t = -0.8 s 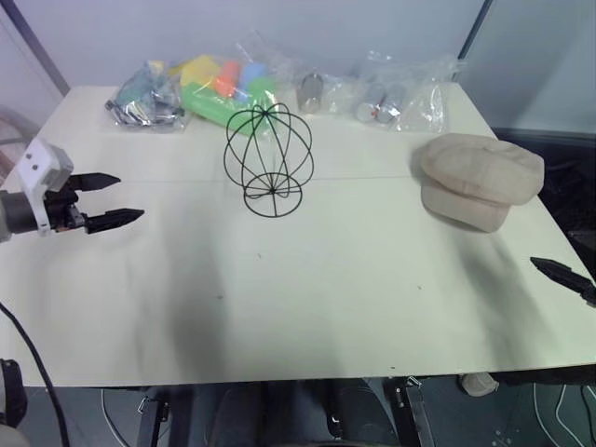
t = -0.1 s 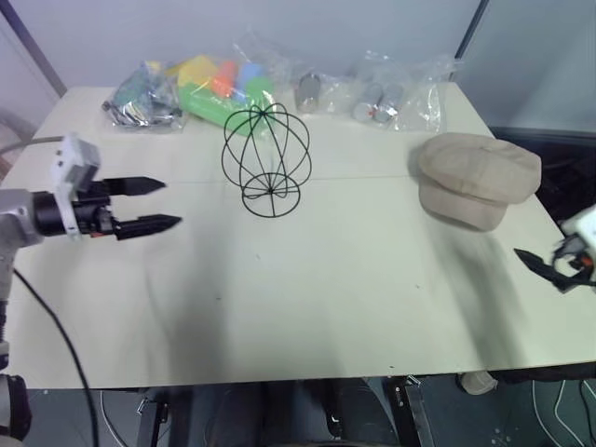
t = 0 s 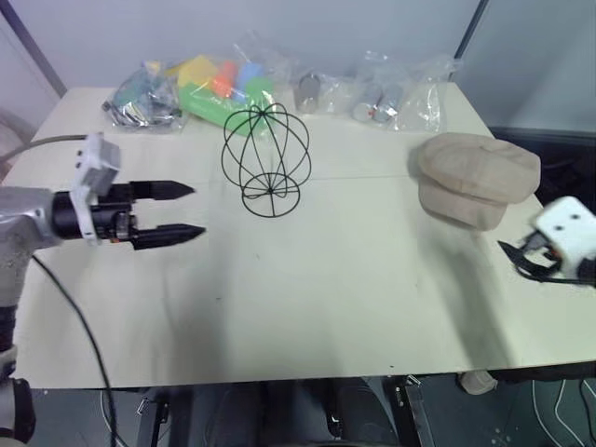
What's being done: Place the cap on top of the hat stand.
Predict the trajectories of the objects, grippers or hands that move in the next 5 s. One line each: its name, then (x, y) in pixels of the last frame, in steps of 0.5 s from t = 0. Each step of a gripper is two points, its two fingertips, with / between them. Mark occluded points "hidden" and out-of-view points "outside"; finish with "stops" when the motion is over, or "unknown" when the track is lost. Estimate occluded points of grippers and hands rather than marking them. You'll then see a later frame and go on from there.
beige cap: (477, 177) (479, 179) (476, 176) (342, 94) (251, 110) (257, 159) (260, 159) (260, 159) (250, 150) (234, 149) (244, 158)
left gripper: (196, 191)/(207, 229) (248, 189)/(255, 238) (237, 177)/(250, 222) (175, 158)/(199, 193) (136, 148)/(166, 177) (189, 168)/(214, 212) (257, 193)/(266, 244) (291, 201)/(288, 232) (282, 191)/(278, 206) (251, 194)/(248, 206) (253, 205)/(248, 217)
right gripper: (497, 241)/(504, 250) (470, 191)/(460, 222) (463, 190)/(459, 207) (366, 126)/(366, 139) (289, 146)/(293, 158) (296, 188)/(297, 214) (382, 192)/(372, 237) (405, 178)/(392, 225) (410, 169)/(396, 213) (413, 165)/(397, 208) (413, 161)/(397, 205)

